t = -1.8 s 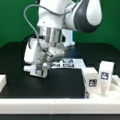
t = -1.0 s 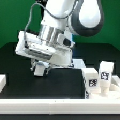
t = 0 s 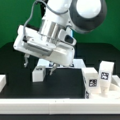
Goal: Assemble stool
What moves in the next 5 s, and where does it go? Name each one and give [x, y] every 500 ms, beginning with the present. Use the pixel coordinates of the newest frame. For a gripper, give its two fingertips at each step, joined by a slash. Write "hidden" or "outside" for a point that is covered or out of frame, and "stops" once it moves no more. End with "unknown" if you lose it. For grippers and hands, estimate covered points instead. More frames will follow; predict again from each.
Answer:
gripper: [47, 74]/[29, 68] [44, 67]/[29, 62] [40, 64]/[34, 62] [40, 62]/[41, 61] [40, 64]/[55, 65] [40, 62]/[59, 63] [41, 63]/[62, 65] [48, 65]/[68, 64] [50, 64]/[70, 62] [41, 64]/[60, 62] [32, 64]/[51, 64]

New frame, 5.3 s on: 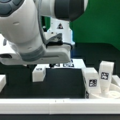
white stool leg: [39, 73] [39, 73] [39, 73] [39, 73] [38, 70] [37, 56] [44, 46] [60, 42] [70, 36] [99, 44] [106, 52]
gripper: [30, 67]/[50, 66] [28, 67]/[47, 67] [28, 70]/[46, 71] [28, 73]/[46, 75] [32, 73]/[41, 74] [30, 53]/[41, 52] [39, 42]/[51, 42] [42, 45]/[54, 44] [63, 29]/[76, 28] [89, 36]/[103, 34] [94, 40]/[107, 38]

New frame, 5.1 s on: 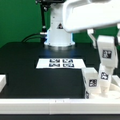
white stool leg: [108, 54] [111, 59] [113, 64] [114, 69] [114, 74] [114, 79] [114, 81] [113, 81] stops
gripper: [98, 44]/[112, 42] [108, 49]/outside [107, 54]/outside [109, 59]/outside [108, 66]/outside [109, 71]/outside [108, 74]/outside [105, 72]/outside [99, 61]/outside [97, 62]/outside [107, 58]/outside

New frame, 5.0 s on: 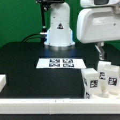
white stool leg: [113, 82] [113, 82] [113, 82] [113, 82] [113, 82] [115, 82] [115, 82] [115, 83] [116, 83] [117, 83] [117, 83]
gripper: [107, 58]/outside [114, 63]/outside [113, 67]/outside [109, 80]/[116, 72] [110, 79]/[117, 76] [107, 79]/[119, 78] [110, 79]/outside [113, 79]/outside [116, 79]/outside outside outside

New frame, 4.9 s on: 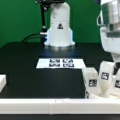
white stool leg: [117, 83] [117, 83] [117, 83] [117, 83] [117, 83] [116, 84] [114, 84] [114, 85] [114, 85] [113, 84] [113, 84]
gripper: outside [119, 67]/outside [114, 66]/outside [114, 70]/outside [118, 73]/outside [109, 82]/outside [111, 80]/outside [108, 80]/outside [109, 80]/outside [111, 79]/outside [115, 79]/[119, 83]

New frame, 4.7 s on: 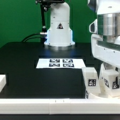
gripper: [112, 79]/[119, 83] [119, 79]/[119, 83] outside/[118, 83] outside/[116, 84] outside [115, 65]/outside [109, 63]/outside [108, 64]/outside [104, 65]/outside [107, 75]/outside [105, 83]/outside

